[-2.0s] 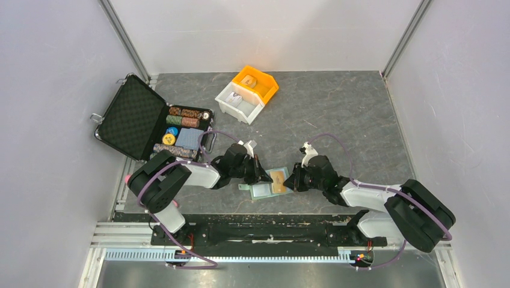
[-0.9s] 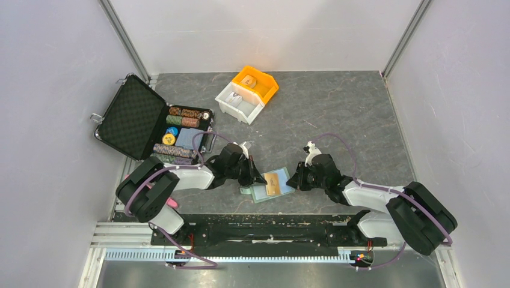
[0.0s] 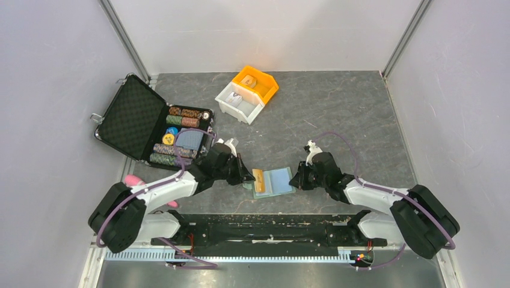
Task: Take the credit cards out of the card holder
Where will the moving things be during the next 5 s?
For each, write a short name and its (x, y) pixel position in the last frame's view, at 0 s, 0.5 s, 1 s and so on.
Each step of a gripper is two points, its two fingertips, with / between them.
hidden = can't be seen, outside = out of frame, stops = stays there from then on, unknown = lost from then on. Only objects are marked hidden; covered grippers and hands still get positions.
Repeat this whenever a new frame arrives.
orange credit card: (259, 181) (263, 178) (267, 183) (269, 181) (269, 169) (273, 160) (276, 158) (278, 158) (279, 158) (277, 154) (271, 146)
robot's left gripper: (254, 178)/(254, 178) (257, 176)/(257, 176) (262, 181)/(262, 181) (258, 176)/(262, 177) (252, 170)/(263, 171) (262, 164)/(266, 162) (263, 162)/(266, 160) (268, 163)/(269, 162) (270, 162)/(270, 162) (269, 161)/(269, 161) (263, 153)/(263, 153)
robot's right gripper: (290, 182)/(291, 182) (276, 176)/(282, 171) (269, 181)/(273, 173) (271, 173)/(271, 173) (274, 163)/(274, 163) (280, 154)/(280, 154) (285, 155)/(285, 155) (286, 154)/(286, 154) (287, 154)/(287, 154) (287, 156)/(287, 157) (286, 162)/(294, 163)

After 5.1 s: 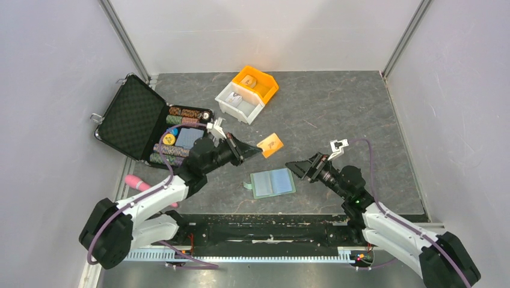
orange credit card: (270, 145) (251, 104) (250, 88) (250, 84) stops
robot's left gripper: (261, 148)/(261, 148) (244, 107)/(244, 107) (248, 89)/(248, 89) (246, 85)/(246, 85) (245, 83)/(245, 83) (245, 81)/(245, 81) (245, 80)/(245, 80) (244, 80)/(245, 78) (242, 80)/(244, 76) (237, 83)/(241, 78) (230, 149)/(237, 145)
robot's right gripper: (286, 163)/(295, 163) (288, 168)/(301, 166) (288, 165)/(303, 163) (287, 163)/(303, 161) (287, 161)/(304, 159) (287, 160)/(304, 157) (288, 158)/(305, 156) (289, 158)/(306, 156) (287, 161)/(305, 159) (286, 169)/(303, 165) (280, 176)/(292, 173)

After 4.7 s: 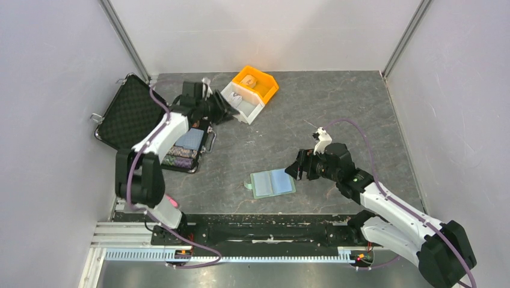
robot's left gripper: (234, 118)/(239, 113) (233, 179)/(242, 175) (242, 187)/(250, 184) (248, 189)/(252, 187) (254, 184)/(254, 184) stops
robot's right gripper: (285, 170)/(299, 168) (273, 188)/(285, 184) (267, 185)/(280, 181) (265, 185)/(279, 181) (262, 183)/(279, 178) (263, 185)/(278, 180) (267, 185)/(274, 183) (277, 182)/(288, 179) (267, 177)/(276, 174) (260, 185)/(273, 181) (266, 182)/(276, 179)

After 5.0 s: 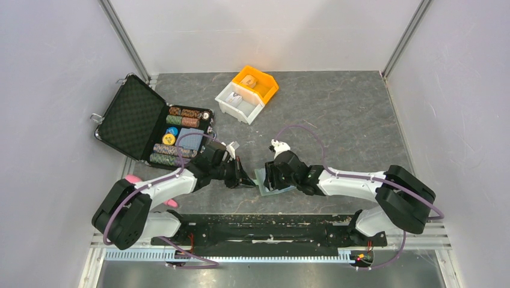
green card holder: (277, 181) (273, 180) (269, 180) (269, 181) stops
robot's left gripper: (254, 185)/(254, 185) (254, 185)/(254, 185) (247, 190)/(247, 189) (244, 180)/(252, 178) (259, 180)/(263, 179) (263, 176)/(267, 174) (263, 184)/(268, 182) (263, 184)/(268, 183) (265, 185)/(269, 183) stops
robot's right gripper: (265, 183)/(274, 180) (272, 178)/(283, 175) (287, 175)/(298, 172) (279, 172)/(287, 170) (279, 176)/(285, 174) (279, 180)/(284, 178) (280, 181)/(284, 180) (278, 180)/(282, 179) stops

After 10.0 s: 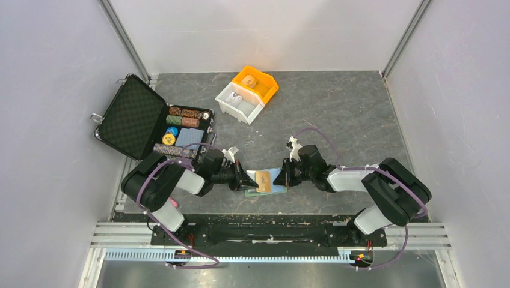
orange credit card: (263, 181) (255, 178) (253, 178) (256, 179) (257, 179) (258, 172) (259, 159) stops
robot's left gripper: (258, 185)/(258, 185) (252, 183)/(252, 183) (248, 179)/(248, 179) (250, 182)/(250, 182) (251, 184)/(251, 184) (247, 176)/(254, 174) (249, 164)/(255, 162) (254, 164)/(259, 161) stops
robot's right gripper: (275, 182)/(275, 182) (275, 182)/(275, 182) (268, 177)/(274, 175) (260, 180)/(265, 172) (260, 172)/(260, 170) (261, 162)/(261, 162) (265, 152)/(265, 152) (270, 151)/(270, 151) (271, 150)/(271, 150) (271, 153)/(271, 153) (271, 153)/(272, 156)

